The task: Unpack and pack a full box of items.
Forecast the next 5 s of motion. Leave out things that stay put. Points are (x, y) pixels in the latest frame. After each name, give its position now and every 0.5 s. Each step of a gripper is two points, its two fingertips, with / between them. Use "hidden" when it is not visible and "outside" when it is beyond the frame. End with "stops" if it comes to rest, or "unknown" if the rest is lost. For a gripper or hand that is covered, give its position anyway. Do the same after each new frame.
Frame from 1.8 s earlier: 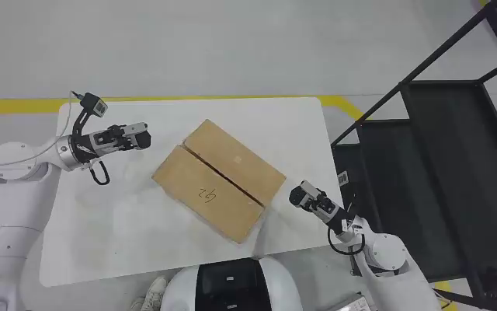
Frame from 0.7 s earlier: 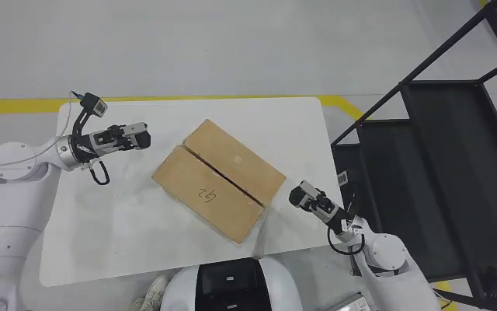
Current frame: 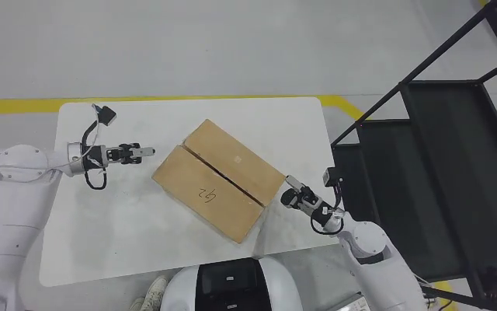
cardboard box: (219, 180) (216, 178) (211, 176) (211, 175) (210, 175) (210, 175) (210, 175) (210, 175) (209, 176) (208, 179) (208, 180)
robot's left gripper: (146, 153)/(153, 151) (155, 164)/(163, 163) (155, 181)/(167, 183) (156, 197)/(169, 204) (156, 210)/(171, 223) (156, 188)/(161, 194) (145, 161)/(138, 164) (148, 158)/(146, 159) (148, 156)/(146, 157) (156, 160)/(155, 159) (163, 161)/(157, 156)
robot's right gripper: (287, 176)/(283, 194) (279, 162)/(279, 178) (268, 148)/(274, 163) (256, 137)/(272, 149) (243, 129)/(262, 140) (257, 122)/(274, 134) (256, 176)/(265, 176) (256, 161)/(267, 161) (254, 167)/(263, 166) (266, 185)/(259, 192) (275, 199)/(260, 209)

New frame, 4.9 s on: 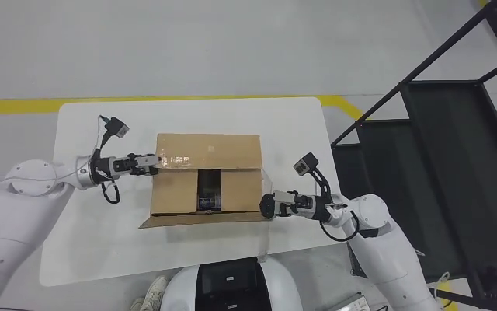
cardboard box: (207, 180) (212, 180) (217, 179) (217, 173) stops
spray can with red cap: (203, 201) (206, 201) (210, 201) (210, 201) (215, 196) stops
robot's left gripper: (162, 163)/(158, 160) (169, 146)/(155, 136) (186, 115)/(193, 97) (182, 97)/(205, 85) (185, 109)/(212, 103) (174, 113)/(204, 108) (163, 101)/(179, 87) (155, 141)/(159, 132) (158, 150)/(157, 143) (156, 144)/(155, 136) (152, 137)/(146, 124)
robot's right gripper: (275, 195)/(260, 205) (263, 228)/(252, 232) (235, 264)/(239, 259) (227, 248)/(244, 242) (245, 219)/(263, 223) (243, 209)/(258, 214) (244, 219)/(255, 220) (209, 200)/(229, 200) (200, 195)/(222, 194) (195, 182)/(220, 186) (174, 185)/(191, 182)

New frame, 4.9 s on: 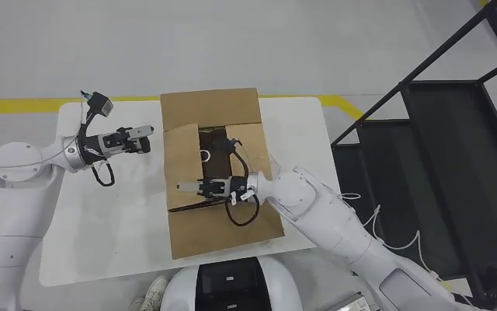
robot's left gripper: (153, 140)/(151, 129) (146, 123)/(122, 113) (142, 148)/(143, 128) (148, 159)/(167, 141) (168, 138)/(188, 137) (225, 144)/(253, 145) (233, 142)/(260, 137) (256, 144)/(279, 141) (254, 142)/(272, 138) (209, 126)/(213, 119) (182, 129)/(176, 120)
robot's right gripper: (178, 187)/(199, 187) (129, 205)/(154, 199) (136, 195)/(160, 191) (220, 180)/(228, 179) (248, 181)/(249, 181) (272, 184)/(267, 185) (260, 190)/(258, 190) (228, 219)/(234, 213) (264, 182)/(268, 186) (282, 161)/(286, 181) (276, 152)/(282, 169)

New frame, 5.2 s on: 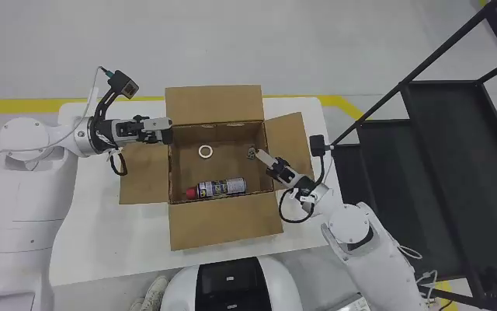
robot's left gripper: (177, 132)/(168, 123) (178, 147)/(172, 146) (178, 147)/(173, 145) (166, 124)/(154, 117) (162, 127)/(147, 120) (162, 127)/(147, 120) (162, 127)/(147, 120) (162, 127)/(147, 120) (162, 127)/(147, 120) (162, 127)/(147, 120) (142, 115)/(121, 105)
robot's right gripper: (257, 152)/(271, 164) (206, 161)/(243, 164) (203, 162)/(240, 165) (203, 164)/(240, 165) (193, 168)/(232, 160) (193, 168)/(232, 160) (193, 168)/(232, 160) (193, 168)/(232, 160) (193, 168)/(232, 160) (201, 191)/(226, 160) (211, 198)/(226, 161)

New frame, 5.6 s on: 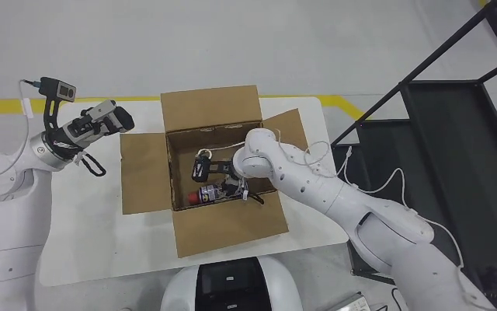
spray can with red cap: (217, 192) (219, 194) (219, 189) (217, 175) (217, 168) (232, 160) (232, 160) (232, 160) (239, 159) (279, 153) (319, 147)
robot's right gripper: (221, 203)/(227, 162) (218, 208)/(219, 169) (217, 205)/(218, 174) (210, 187)/(213, 167) (209, 179)/(215, 158) (221, 172)/(232, 148) (221, 172)/(232, 148) (221, 172)/(232, 148) (220, 173)/(230, 147) (287, 161)/(299, 134) (293, 155)/(306, 130)

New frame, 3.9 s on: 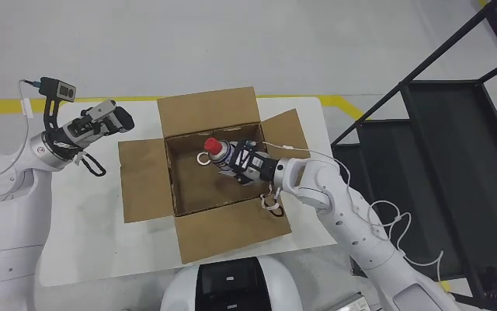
spray can with red cap: (231, 160) (271, 154) (311, 148) (350, 142) (342, 147) (334, 152) (329, 156) (328, 159) stops
robot's left gripper: (134, 114)/(111, 104) (134, 114)/(111, 104) (134, 114)/(111, 104) (134, 114)/(111, 104) (134, 114)/(111, 104) (134, 114)/(111, 104) (134, 114)/(111, 104) (134, 114)/(111, 104) (134, 114)/(111, 104) (124, 114)/(104, 104) (99, 145)/(84, 131)
robot's right gripper: (219, 172)/(230, 148) (283, 161)/(295, 134) (287, 160)/(299, 134) (338, 143)/(356, 130) (330, 151)/(348, 143) (319, 153)/(336, 147) (316, 156)/(333, 150) (313, 162)/(339, 153) (321, 161)/(359, 143) (316, 159)/(354, 128) (305, 160)/(341, 126)

